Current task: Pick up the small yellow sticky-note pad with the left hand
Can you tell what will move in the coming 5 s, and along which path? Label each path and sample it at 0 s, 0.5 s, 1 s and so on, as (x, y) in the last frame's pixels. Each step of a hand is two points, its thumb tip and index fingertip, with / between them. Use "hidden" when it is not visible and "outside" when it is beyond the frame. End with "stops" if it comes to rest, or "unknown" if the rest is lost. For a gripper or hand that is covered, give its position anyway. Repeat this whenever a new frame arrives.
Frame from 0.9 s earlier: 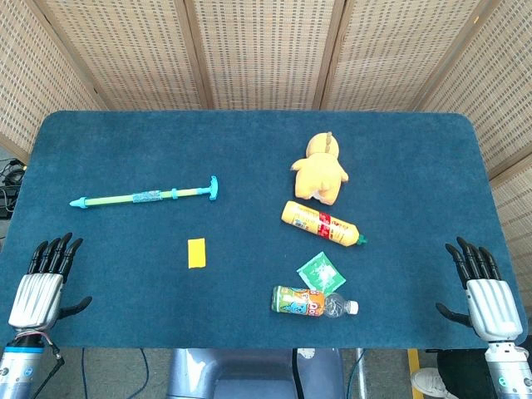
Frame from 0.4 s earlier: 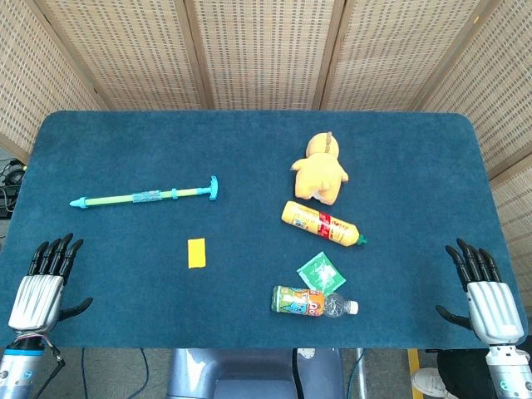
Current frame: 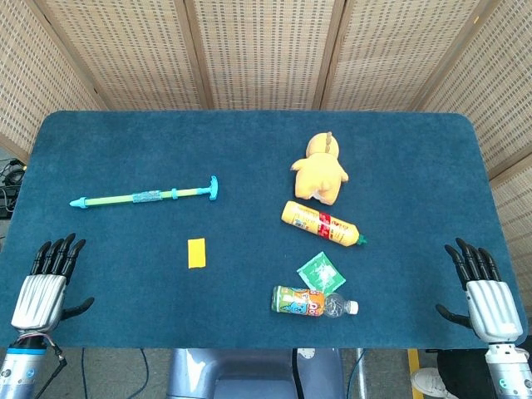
left robot hand: (93, 298)/(85, 240) (101, 299)/(95, 241) (135, 285)/(136, 235) (172, 274)/(180, 229) (190, 272)/(201, 229) (198, 269)/(210, 229) (193, 257)/(204, 223) (191, 254)/(203, 223) (194, 262)/(204, 226) (193, 268)/(199, 245) (194, 268)/(199, 249)

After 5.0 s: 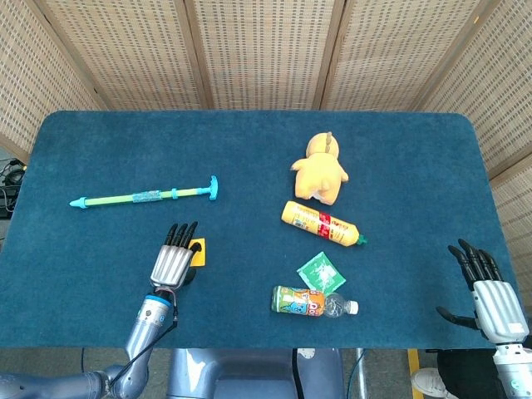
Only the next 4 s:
yellow sticky-note pad: (197, 252) (197, 249) (197, 249) (197, 249) (197, 244) (201, 227) (208, 217) (214, 235) (218, 272)
left robot hand: (194, 268)/(199, 249) (194, 261)/(197, 250) (194, 259)/(196, 251) (193, 258)/(194, 252) (192, 244)/(194, 239) (197, 223)/(198, 218) (202, 209)/(203, 204) (206, 225)/(207, 220) (210, 260)/(213, 255)

